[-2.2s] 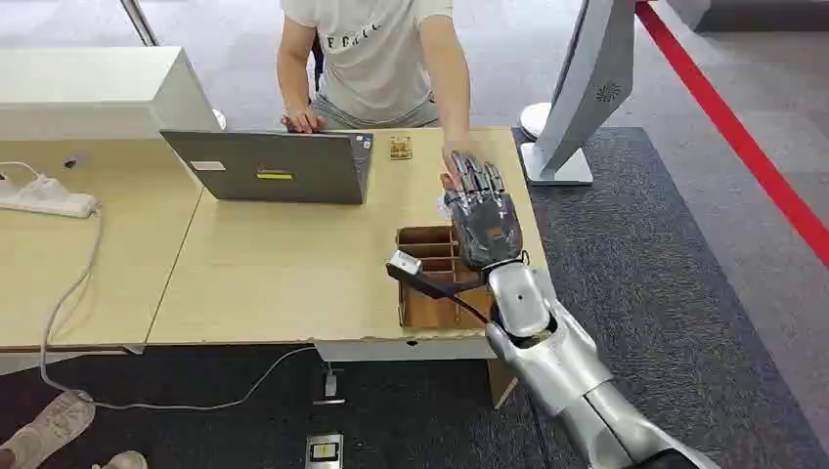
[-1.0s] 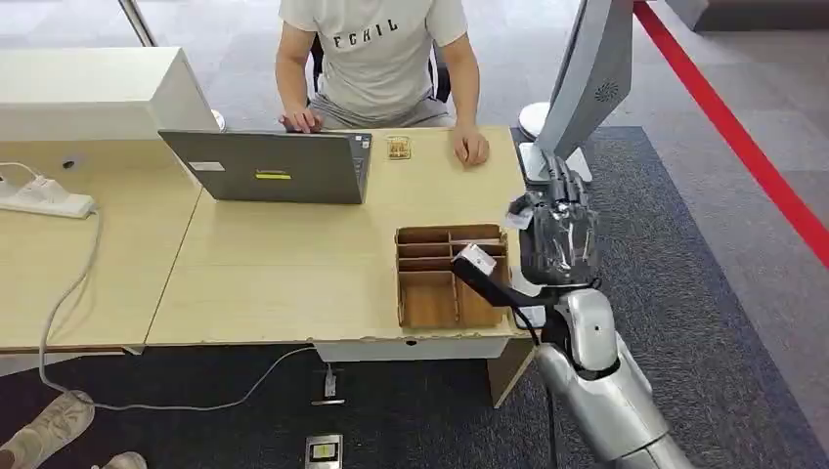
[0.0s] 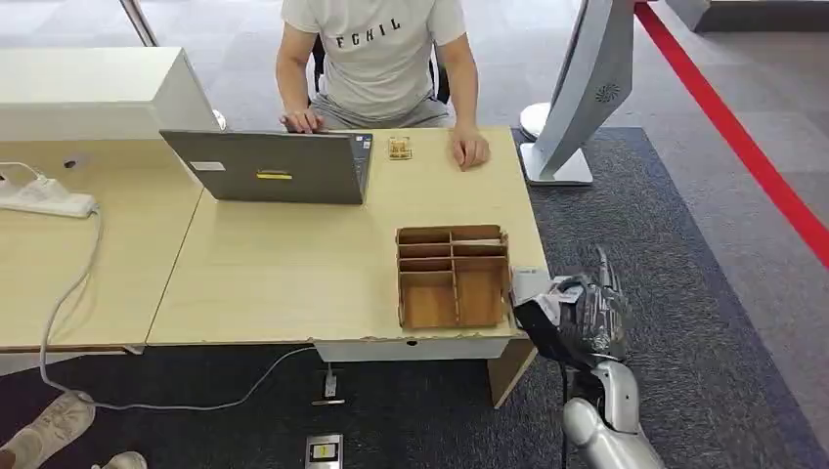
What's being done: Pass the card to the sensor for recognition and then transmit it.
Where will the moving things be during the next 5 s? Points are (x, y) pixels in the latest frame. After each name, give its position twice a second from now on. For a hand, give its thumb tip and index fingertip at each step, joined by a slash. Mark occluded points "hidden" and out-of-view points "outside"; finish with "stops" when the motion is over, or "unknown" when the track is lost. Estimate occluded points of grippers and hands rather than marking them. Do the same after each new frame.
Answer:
white printed card: (565, 290) (532, 312) (529, 300) (525, 287) (522, 244) (518, 186) (490, 146) (446, 117) (415, 98) (432, 113) (449, 129)
light grey card reader: (532, 297) (534, 297) (530, 338) (527, 379) (526, 395) (526, 395) hidden hidden hidden hidden (526, 395)
robot hand: (558, 288)/(580, 277) (528, 310)/(544, 299) (523, 297)/(541, 287) (517, 285)/(539, 276) (517, 242)/(539, 232) (514, 184)/(533, 172) (483, 168)/(499, 143) (437, 177)/(450, 133) (406, 192)/(416, 130) (432, 224)/(445, 157) (458, 257)/(474, 185)
human hand on the right: (460, 161)/(466, 167) (459, 161)/(466, 167) (462, 154)/(469, 161) (465, 147)/(472, 155) (464, 138)/(470, 147) (458, 108)/(480, 141) (446, 90)/(466, 126) (432, 88)/(432, 105) (423, 89)/(408, 91) (434, 102)/(426, 108) (445, 115)/(445, 124)

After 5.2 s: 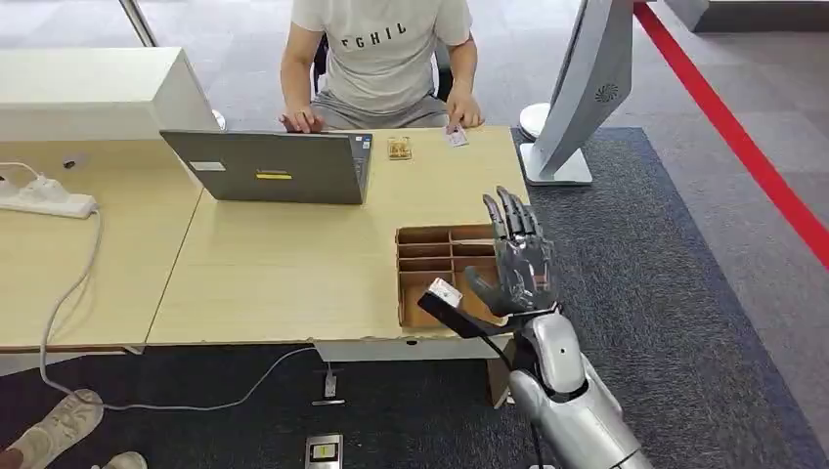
robot hand: (469, 269)/(486, 196) (455, 276)/(459, 205) (454, 276)/(456, 208) (475, 271)/(482, 205) (495, 238)/(506, 200) (490, 265)/(497, 204) (492, 275)/(499, 207) (482, 264)/(492, 203) (468, 250)/(483, 198) (456, 238)/(473, 196) (460, 239)/(474, 198)
human hand on the right: (449, 120)/(452, 131) (448, 122)/(449, 131) (448, 132)/(455, 144) (448, 135)/(456, 150) stops

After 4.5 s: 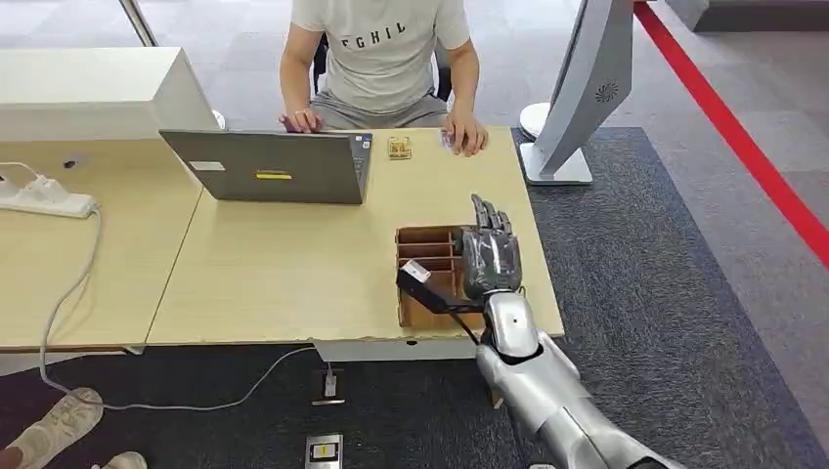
wooden desk organizer: (452, 276) (452, 273) (452, 273) (452, 273) (452, 273) (454, 275) (460, 280) stops
robot hand: (456, 238)/(473, 196) (460, 239)/(474, 198) (457, 273)/(466, 203) (458, 268)/(467, 202) (459, 264)/(468, 200) (462, 256)/(472, 198) (468, 241)/(480, 195) (474, 227)/(488, 192) (469, 220)/(490, 174) (442, 194)/(468, 140) (386, 190)/(405, 128)
human hand on the right: (448, 132)/(456, 152) (447, 132)/(456, 152) (447, 132)/(456, 152) (447, 132)/(456, 152) (447, 132)/(456, 152) (447, 132)/(456, 152) (447, 132)/(456, 152) (447, 132)/(456, 152) (447, 132)/(456, 152) (444, 126)/(453, 146) (396, 117)/(405, 128)

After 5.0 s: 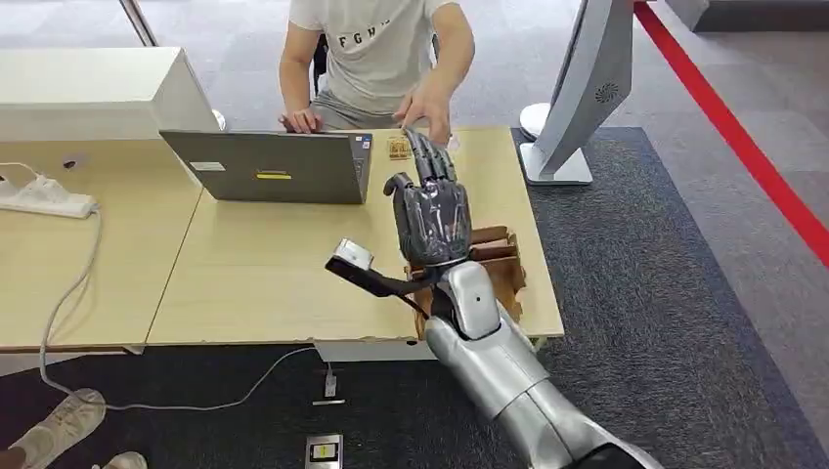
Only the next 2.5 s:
tan card: hidden hidden hidden (404, 113) (423, 118) (448, 124)
robot hand: (386, 190)/(405, 128) (369, 182)/(383, 129) (375, 183)/(391, 127) (390, 174)/(410, 124) (399, 215)/(436, 159) (405, 281)/(464, 207)
human hand on the right: (396, 117)/(405, 128) (370, 123)/(370, 138) (379, 140)/(380, 157) (405, 119)/(402, 138) (427, 104)/(426, 119) (446, 111)/(452, 120)

